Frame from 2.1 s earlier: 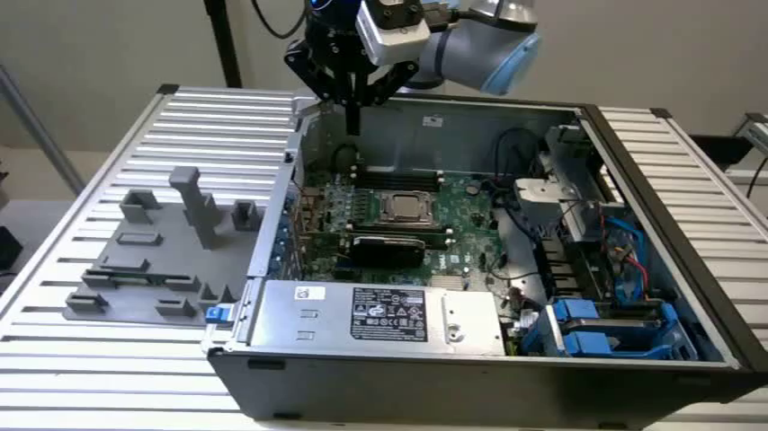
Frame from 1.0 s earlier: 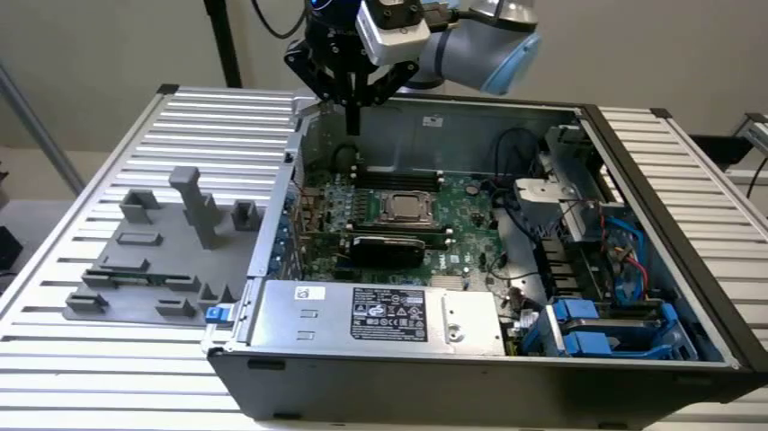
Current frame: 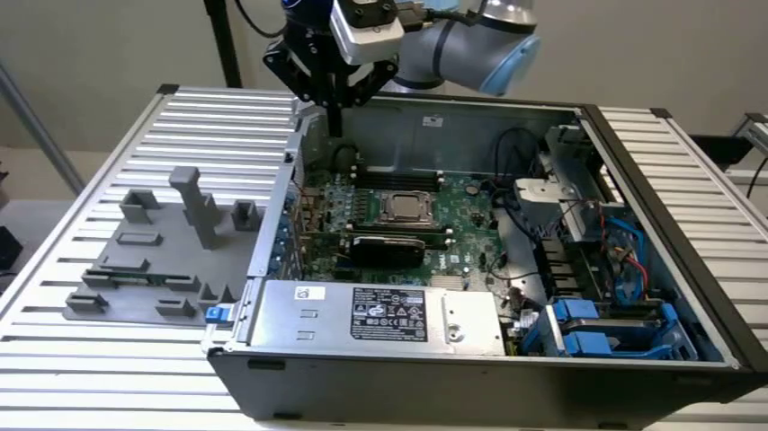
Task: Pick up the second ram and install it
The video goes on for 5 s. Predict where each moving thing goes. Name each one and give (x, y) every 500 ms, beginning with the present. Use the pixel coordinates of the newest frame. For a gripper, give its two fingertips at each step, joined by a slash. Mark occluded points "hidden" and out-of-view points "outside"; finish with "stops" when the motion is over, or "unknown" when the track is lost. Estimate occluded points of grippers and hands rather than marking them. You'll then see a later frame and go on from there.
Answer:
gripper: (340, 132)/(339, 132) (322, 134)/(321, 134) (302, 136)/(301, 136) (280, 139)/(280, 139) (259, 142)/(258, 142) (237, 146)/(237, 146) (215, 149)/(215, 149) (195, 153)/(194, 153) (174, 158)/(173, 158) (153, 163)/(153, 163) (133, 167)/(133, 167)

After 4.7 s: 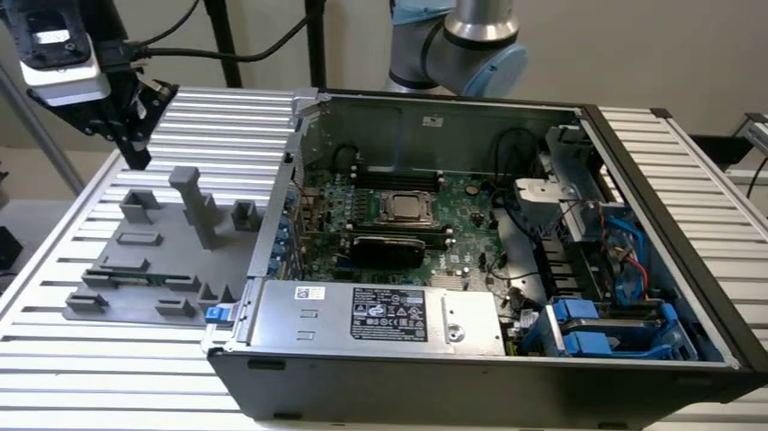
gripper: (145, 164)/(145, 164) (125, 168)/(125, 168) (111, 171)/(111, 171) stops

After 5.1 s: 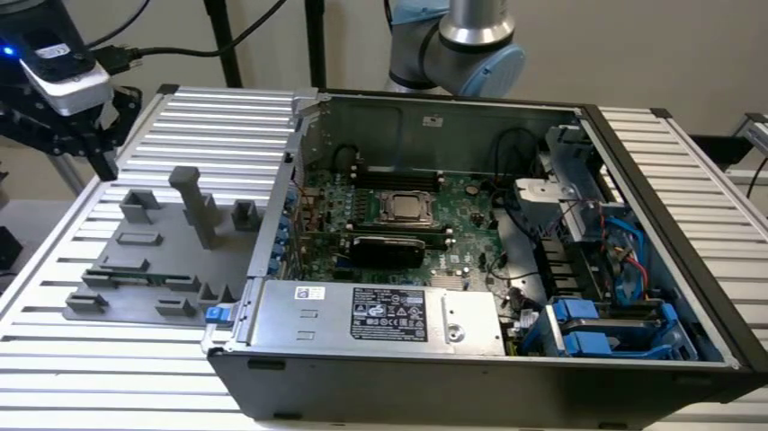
gripper: (112, 176)/(112, 176) (113, 177)/(113, 177) (114, 179)/(114, 179) (115, 181)/(115, 181) (116, 182)/(115, 182) (117, 184)/(116, 184) (117, 186)/(117, 186) (118, 187)/(117, 188) stops

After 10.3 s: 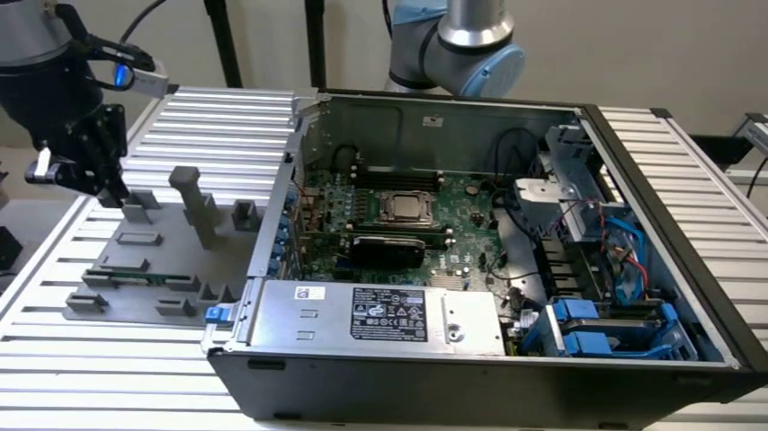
gripper: (120, 199)/(117, 204) (125, 197)/(113, 214) (126, 203)/(113, 223) (125, 211)/(112, 231) (126, 219)/(113, 240) (127, 228)/(114, 249) (128, 236)/(115, 257) (131, 241)/(118, 262) (134, 246)/(121, 267) (136, 251)/(124, 272) (139, 255)/(127, 276)

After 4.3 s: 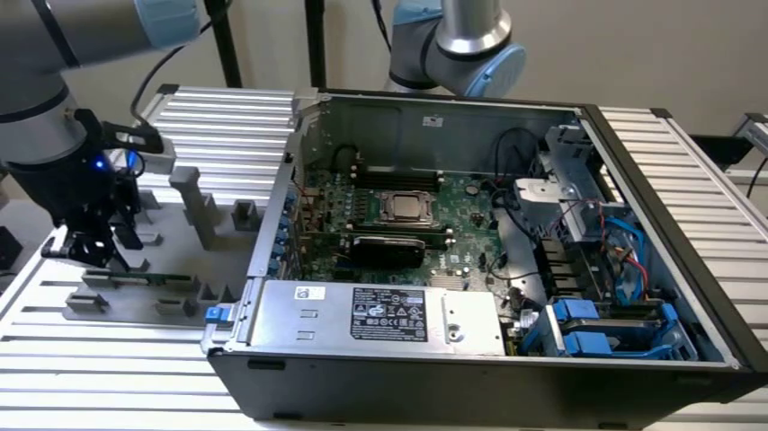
gripper: (135, 249)/(123, 270) (138, 254)/(126, 275) (140, 258)/(129, 279) (144, 263)/(132, 284) (148, 267)/(137, 287) (150, 268)/(139, 289) stops

